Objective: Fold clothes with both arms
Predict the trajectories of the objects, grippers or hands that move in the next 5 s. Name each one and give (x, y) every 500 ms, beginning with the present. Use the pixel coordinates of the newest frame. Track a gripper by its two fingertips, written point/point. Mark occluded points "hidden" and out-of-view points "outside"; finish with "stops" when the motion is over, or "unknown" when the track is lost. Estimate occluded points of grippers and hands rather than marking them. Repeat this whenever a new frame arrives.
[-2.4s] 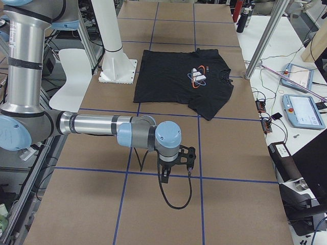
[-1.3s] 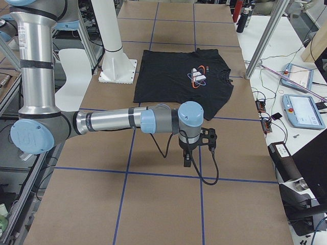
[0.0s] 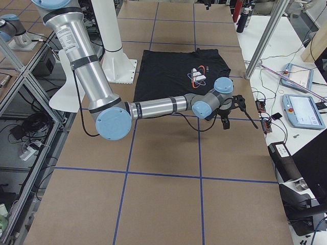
robot's left gripper: (209, 7)/(207, 10) (211, 18)/(209, 21) (211, 23)/(210, 26) stops
robot's right gripper: (221, 115)/(225, 128) (218, 107)/(222, 119) (211, 110)/(214, 121) (208, 113)/(211, 123) (207, 111)/(210, 122) (206, 113)/(209, 123) (207, 114)/(209, 122) (207, 114)/(209, 119) (209, 116)/(209, 116) (211, 105)/(211, 106) (208, 88)/(208, 88)

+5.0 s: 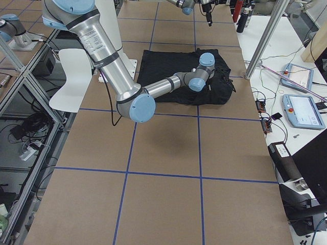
robot's left gripper: (211, 24)/(210, 27) (211, 24)/(210, 27) (211, 24)/(210, 27) (211, 24)/(210, 26) (211, 24)/(211, 27) (213, 28)/(213, 30) (215, 36)/(215, 39) (217, 42)/(218, 46) (217, 45)/(218, 49) (215, 49)/(215, 52) (215, 49)/(215, 52)
robot's right gripper: (208, 88)/(208, 89) (210, 81)/(210, 81) (215, 81)/(215, 81) (216, 79)/(216, 80) (215, 73)/(216, 79) (214, 67)/(215, 78) (210, 67)/(210, 78) stops

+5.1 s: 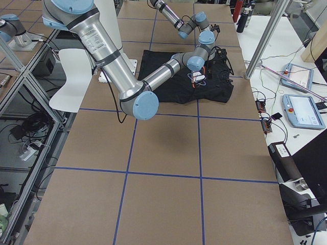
robot's left gripper: (215, 49)/(215, 52) (214, 50)/(215, 52) (215, 51)/(215, 51) (216, 50)/(216, 50) (213, 50)/(213, 50) (210, 56)/(210, 56) (215, 61)/(215, 61) (215, 63)/(215, 64) (214, 64)/(214, 64) (214, 61)/(217, 63) (213, 57)/(217, 59)

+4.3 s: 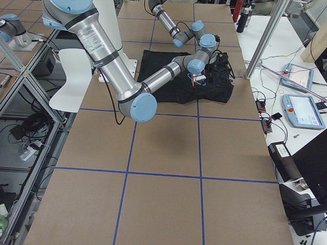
robot's left gripper: (214, 63)/(215, 64) (214, 59)/(218, 61) (210, 55)/(213, 56) (199, 47)/(202, 47) (189, 36)/(191, 36) (181, 30)/(182, 30) (177, 28)/(177, 28) (174, 28)/(174, 28) stops
robot's right gripper: (210, 71)/(211, 82) (210, 71)/(211, 82) (210, 70)/(210, 82) (206, 71)/(206, 83) (195, 72)/(194, 84) (184, 76)/(182, 88) (171, 80)/(168, 92) (159, 82)/(157, 95) (148, 88)/(147, 101) (141, 91)/(141, 103) (141, 92)/(141, 104)

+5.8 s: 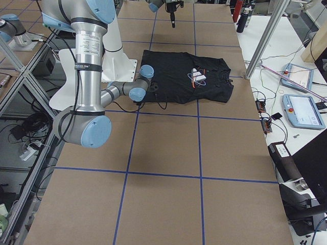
robot's right gripper: (138, 93)/(137, 104) (137, 95)/(136, 104) (135, 95)/(135, 103) (135, 96)/(134, 103) (135, 98)/(134, 102) (135, 99)/(134, 102) stops

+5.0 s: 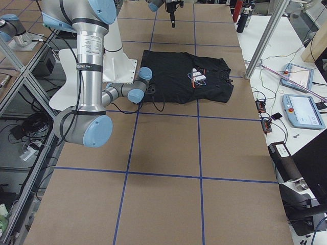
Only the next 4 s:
robot's left gripper: (174, 28)/(173, 27) (174, 28)/(174, 27) (174, 28)/(174, 27) (173, 28)/(173, 27) (167, 32)/(168, 31) (157, 39)/(159, 38) (152, 45)/(154, 44) (149, 47)/(151, 48) (148, 48)/(150, 49)
robot's right gripper: (134, 101)/(134, 103) (135, 101)/(135, 101) (137, 97)/(137, 97) (139, 94)/(139, 94) (141, 89)/(141, 90) (144, 87)/(144, 87) (146, 85)/(146, 85) stops

